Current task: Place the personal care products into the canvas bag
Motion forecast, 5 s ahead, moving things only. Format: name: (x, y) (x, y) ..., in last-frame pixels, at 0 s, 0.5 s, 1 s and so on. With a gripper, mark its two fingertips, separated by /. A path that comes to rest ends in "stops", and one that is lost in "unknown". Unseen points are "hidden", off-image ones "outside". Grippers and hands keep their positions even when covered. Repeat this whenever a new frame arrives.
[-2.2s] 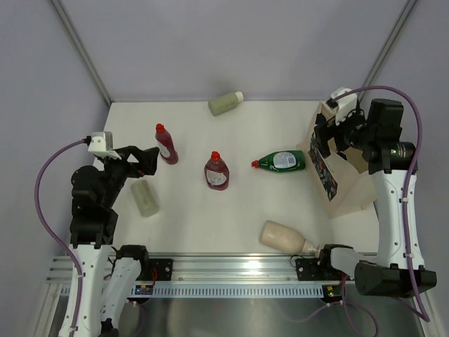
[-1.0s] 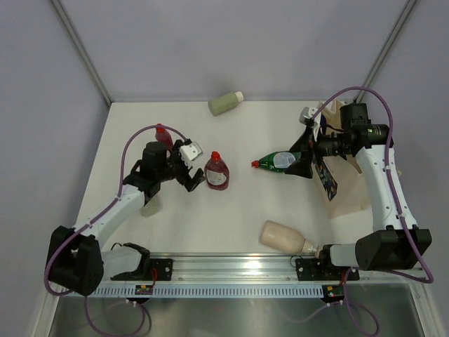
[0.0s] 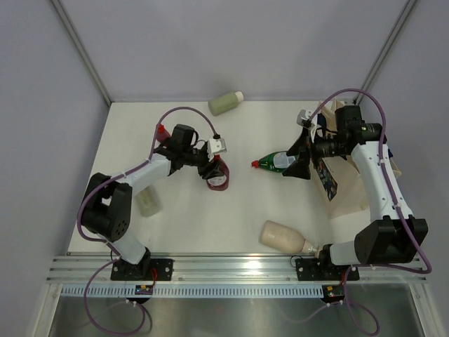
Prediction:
red dish soap bottle with white label: (217, 173) (230, 163) (233, 160) (234, 158) (234, 155) (243, 148) (289, 113) (352, 111) (357, 142) hidden hidden
robot's left gripper: (222, 162)/(224, 173) (229, 149)/(234, 154) (235, 143)/(238, 147) (238, 143)/(240, 146) (236, 137)/(239, 138) (217, 111)/(226, 115) (188, 94)/(207, 98) (154, 118)/(177, 117) (145, 134)/(169, 130) (140, 145)/(163, 135) (152, 157)/(174, 148)
robot's right gripper: (283, 173)/(286, 154) (252, 173)/(260, 161) (242, 169)/(247, 160) (230, 164)/(235, 159) (227, 160)/(229, 159) (229, 164)/(231, 162) (276, 120)/(280, 118) (351, 111)/(361, 109) (351, 156)/(360, 153) (343, 160)/(361, 153) (344, 137)/(367, 130)

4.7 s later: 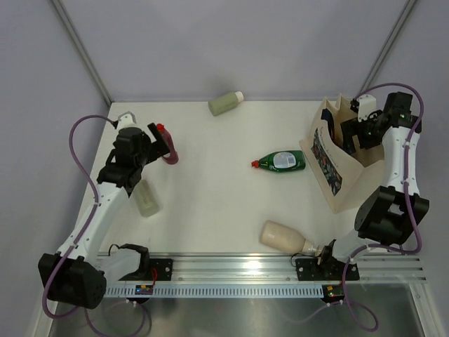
red Fairy dish soap bottle: (166, 145) (166, 145) (169, 145) (179, 146) (212, 149) (228, 150) (230, 150) (229, 149) (243, 139) (269, 124) (351, 95)
robot's left gripper: (143, 153)/(166, 142) (155, 152)/(177, 143) (160, 139)/(171, 134) (171, 139)/(182, 135) (210, 138)/(215, 136) (227, 144)/(230, 144) (229, 138)/(230, 137) (230, 137)/(231, 137) (222, 132)/(228, 133) (199, 129)/(214, 131) (158, 142)/(181, 138)
robot's right gripper: (344, 149)/(366, 141) (338, 133)/(360, 123) (320, 138)/(336, 128) (286, 152)/(296, 141) (247, 154)/(254, 146) (239, 147)/(243, 138) (228, 167)/(227, 160) (226, 164)/(225, 161) (229, 169)/(229, 166) (264, 135)/(267, 132) (342, 112)/(352, 111)

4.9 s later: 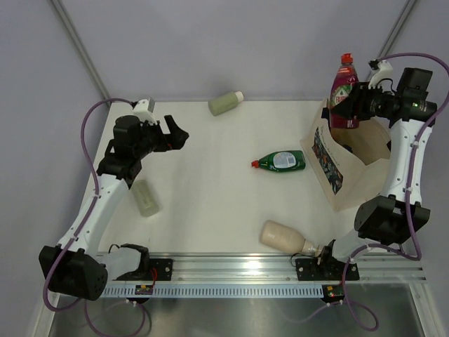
red Fairy dish soap bottle: (344, 95) (353, 116) (355, 141) hidden hidden hidden hidden hidden hidden hidden hidden
pale green bottle with white cap: (144, 196) (144, 196) (144, 196) (144, 196) (145, 195) (160, 188) (190, 174) (219, 160) (228, 155) (232, 151) (244, 139)
robot's left gripper: (166, 136)/(187, 134) (140, 159)/(163, 151) (133, 184)/(153, 168) (130, 193)/(151, 178) (136, 203)/(157, 193) (146, 200)/(161, 193) (190, 181)/(200, 175) (228, 169)/(232, 166) (235, 163)/(237, 159) (237, 161)/(239, 158) (230, 157)/(236, 155)
robot's right gripper: (332, 110)/(341, 109) (351, 150)/(364, 149) (350, 157)/(373, 150) (344, 117)/(368, 106) (302, 139)/(317, 129) (280, 153)/(290, 145) (243, 157)/(252, 160) (228, 142)/(236, 146) (221, 139)/(232, 143) (216, 147)/(225, 151) (220, 145)/(228, 150)

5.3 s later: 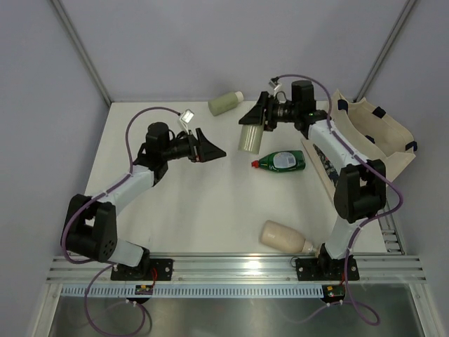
pale green bottle with white cap: (253, 131) (339, 114) (369, 130) hidden hidden hidden hidden hidden hidden hidden hidden
beige pump bottle: (286, 239) (286, 239) (286, 239) (286, 239) (286, 239) (286, 239) (286, 239) (286, 239) (286, 241) (277, 230) (270, 202)
robot's left gripper: (216, 152)/(225, 152) (192, 141)/(208, 143) (186, 144)/(204, 146) (183, 144)/(201, 146) (182, 144)/(200, 147) (174, 145)/(194, 149) (172, 145)/(192, 149) (170, 153)/(190, 156) (169, 153)/(190, 157) (171, 153)/(191, 157) (181, 149)/(198, 151)
robot's right gripper: (240, 121)/(248, 126) (347, 82)/(362, 87) (360, 122)/(379, 126) (328, 160)/(344, 159) (352, 121)/(380, 114) (290, 164)/(300, 143) (275, 242)/(274, 217) (274, 249)/(273, 225) (275, 251)/(278, 228) (263, 236)/(270, 216) (258, 194)/(270, 185)

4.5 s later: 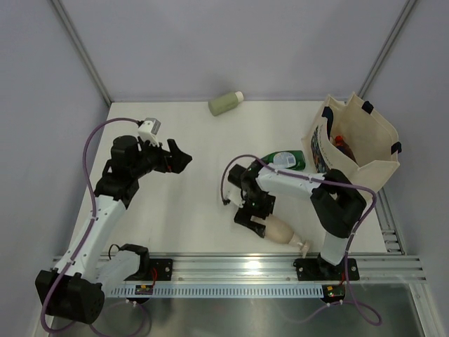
beige pump bottle: (277, 230) (270, 202) (261, 177) (265, 159) (306, 119) (356, 112) (351, 130) (346, 139) (351, 140) (369, 138) (370, 138)
robot's left gripper: (171, 153)/(191, 157) (181, 149)/(198, 151) (194, 155)/(209, 157) (211, 158)/(224, 161) (212, 152)/(225, 156) (213, 152)/(225, 156) (214, 153)/(226, 157) (212, 154)/(225, 159) (211, 155)/(224, 160) (211, 155)/(224, 161) (206, 156)/(220, 162)
robot's right gripper: (263, 235)/(270, 216) (258, 194)/(270, 185) (256, 167)/(266, 165) (259, 149)/(267, 153) (312, 102)/(315, 113) (376, 95)/(379, 110) (370, 112)/(386, 123) (341, 135)/(363, 137) (347, 128)/(370, 131) (352, 103)/(377, 98) (279, 165)/(286, 147)

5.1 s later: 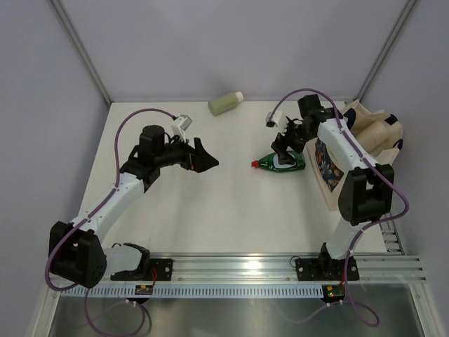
green dish soap bottle with red cap: (281, 161) (283, 161) (288, 163) (288, 164) (286, 162) (282, 153) (274, 163) (266, 163) (273, 137) (325, 106) (356, 119)
robot's right gripper: (280, 163)/(287, 145) (275, 170)/(276, 152) (280, 173)/(280, 154) (287, 169)/(285, 150) (291, 172)/(288, 153) (285, 162)/(286, 153) (273, 169)/(276, 164) (263, 168)/(266, 167) (265, 140)/(268, 139) (326, 107)/(331, 107) (366, 113)/(375, 115)

